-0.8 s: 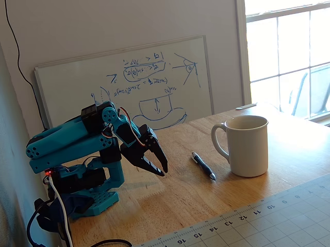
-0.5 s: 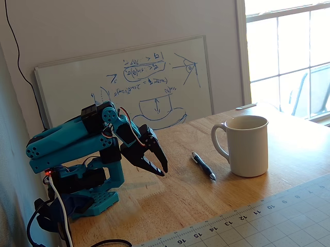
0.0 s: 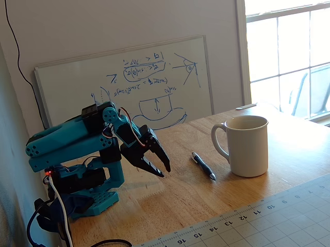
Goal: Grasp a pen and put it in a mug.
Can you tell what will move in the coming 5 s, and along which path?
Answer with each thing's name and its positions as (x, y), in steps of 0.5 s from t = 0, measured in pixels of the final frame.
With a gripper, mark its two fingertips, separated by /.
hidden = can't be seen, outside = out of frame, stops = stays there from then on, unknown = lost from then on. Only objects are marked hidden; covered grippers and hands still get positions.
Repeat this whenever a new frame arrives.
dark blue and silver pen: (204, 166) (204, 166) (204, 166) (204, 166) (204, 166) (204, 166) (204, 166) (199, 168) (198, 157) (192, 125) (204, 88)
gripper: (166, 176)/(169, 173) (163, 164)/(170, 160) (179, 151)/(193, 144) (187, 145)/(203, 140) (196, 144)/(212, 139) (190, 153)/(206, 149) (187, 162)/(203, 160) (188, 163)/(194, 162) (188, 160)/(194, 159) (179, 123)/(184, 120) (197, 78)/(201, 75)

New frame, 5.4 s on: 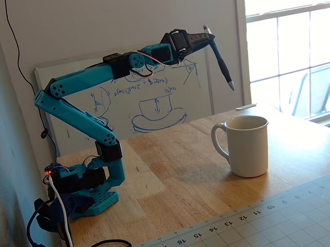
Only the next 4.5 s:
dark blue and silver pen: (219, 58) (228, 91) (232, 109) (240, 128) (247, 135) (244, 134) stops
gripper: (212, 40)/(215, 37) (225, 71)/(228, 68) (229, 90)/(233, 88) (235, 103)/(239, 101) (234, 89)/(236, 87) (209, 89)/(209, 89) (179, 139)/(179, 139) (175, 166)/(176, 165) (166, 174)/(167, 174) (166, 174)/(166, 174)

